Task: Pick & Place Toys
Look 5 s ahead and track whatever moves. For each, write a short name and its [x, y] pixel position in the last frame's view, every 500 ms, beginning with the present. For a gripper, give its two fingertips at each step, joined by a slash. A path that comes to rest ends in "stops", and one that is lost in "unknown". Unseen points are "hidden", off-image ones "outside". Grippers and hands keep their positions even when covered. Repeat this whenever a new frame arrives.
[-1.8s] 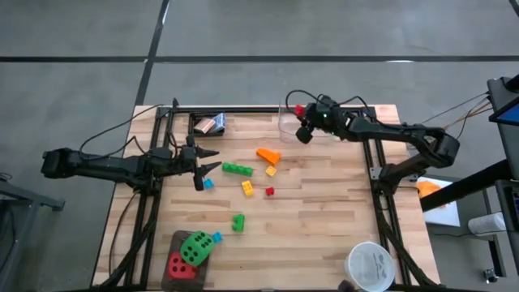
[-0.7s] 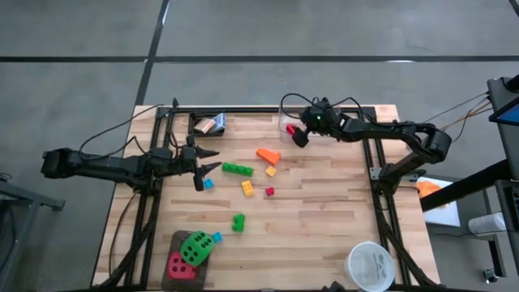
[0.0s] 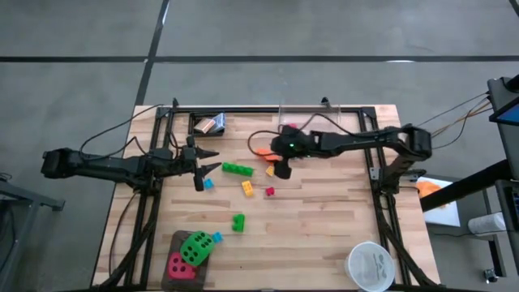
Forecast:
orange toy block: [268, 156] [268, 156] [268, 156] [268, 157] hidden hidden [265, 161] [280, 141] [298, 115] [303, 115] [304, 122]
robot's right gripper: [268, 161]/[271, 146] [262, 167]/[264, 149] [266, 165]/[269, 147] [266, 166]/[266, 160] [259, 168]/[260, 162] [244, 178]/[243, 171] [256, 174]/[256, 167] [287, 119]/[291, 113] [300, 114]/[304, 109] [294, 119]/[305, 108] [275, 159]/[279, 143]

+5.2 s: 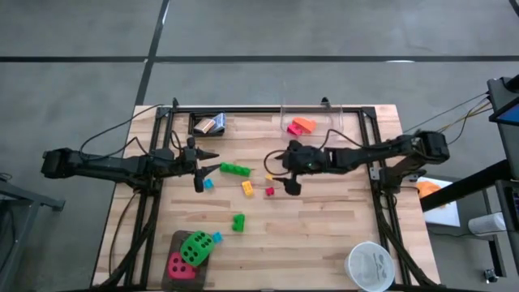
long green toy block: [235, 170] [235, 170] [236, 171] [238, 173] [239, 174] [245, 178] [281, 140] [304, 110] [302, 116] [302, 120] [302, 121]
robot's right gripper: [273, 177]/[275, 159] [251, 177]/[253, 160] [240, 176]/[242, 162] [244, 173]/[244, 167] [247, 177]/[247, 172] [248, 190]/[247, 183] [286, 143]/[289, 138] [308, 120]/[312, 116] [306, 127]/[310, 123] [296, 133]/[307, 121] [276, 182]/[278, 164]

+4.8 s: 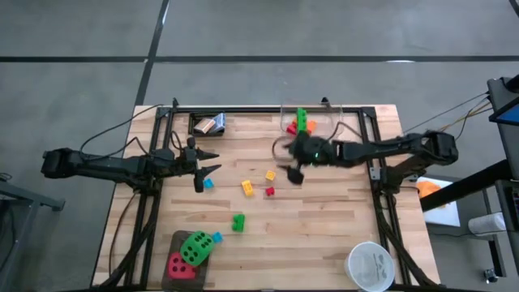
small red toy block: [270, 191] [270, 191] hidden hidden hidden [274, 168] [299, 123] [311, 125] [319, 138] stops
robot's right gripper: [277, 164]/[282, 147] [278, 203]/[275, 184] [272, 203]/[269, 188] [270, 198]/[269, 194] [253, 221]/[251, 217] [267, 170]/[267, 166] [298, 120]/[301, 118] [301, 124]/[308, 118] [285, 143]/[291, 132] [274, 178]/[276, 164] [268, 183]/[270, 170]

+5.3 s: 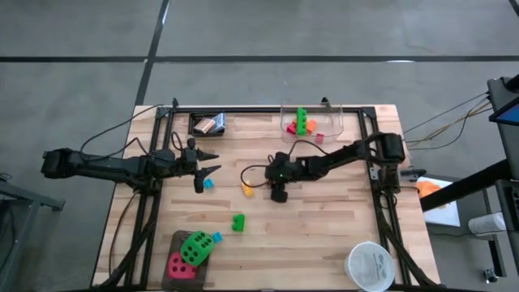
small yellow toy block: hidden hidden [273, 175] [297, 136] [311, 122] [312, 128] [310, 133] stops
robot's right gripper: [267, 182]/[268, 175] [259, 189]/[258, 183] [267, 188]/[266, 182] [295, 127]/[298, 123] [300, 124]/[310, 116] [302, 125]/[316, 116] [284, 138]/[294, 124] [258, 189]/[263, 172] [243, 195]/[250, 179] [248, 191]/[249, 185] [245, 196]/[245, 190]

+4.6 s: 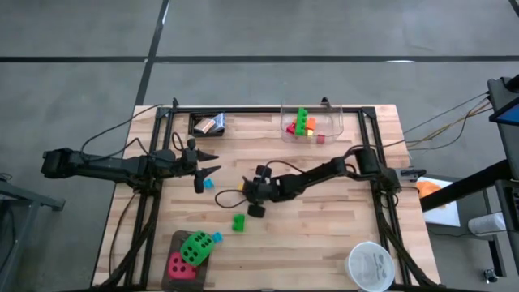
rectangular yellow toy block: [245, 187] [249, 184] [253, 181] [282, 151] [310, 121] [316, 125] [323, 129] stops
robot's right gripper: [248, 192]/[250, 187] [241, 200]/[241, 194] [251, 200]/[250, 193] [293, 133]/[297, 128] [310, 129]/[314, 125] [303, 132]/[316, 120] [273, 185]/[273, 170] [250, 226]/[245, 212] [244, 228]/[237, 216] [245, 225]/[240, 216] [245, 221]/[244, 219]

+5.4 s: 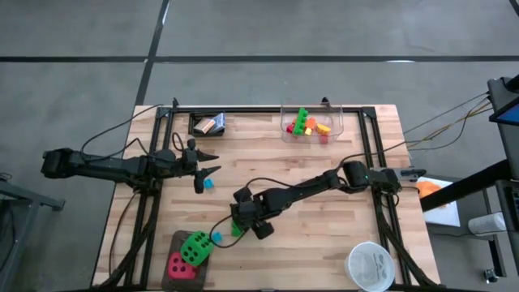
short green toy block: [237, 227] hidden hidden hidden hidden hidden [238, 247] [238, 259] [221, 267] [208, 228] [238, 187]
robot's right gripper: [248, 221]/[242, 210] [249, 235]/[236, 222] [245, 236]/[230, 225] [250, 234]/[237, 224] [249, 230]/[245, 226] [249, 236]/[249, 236] [239, 245]/[239, 245] [237, 260]/[237, 260] [217, 269]/[217, 268] [200, 225]/[200, 224] [233, 183]/[233, 182]

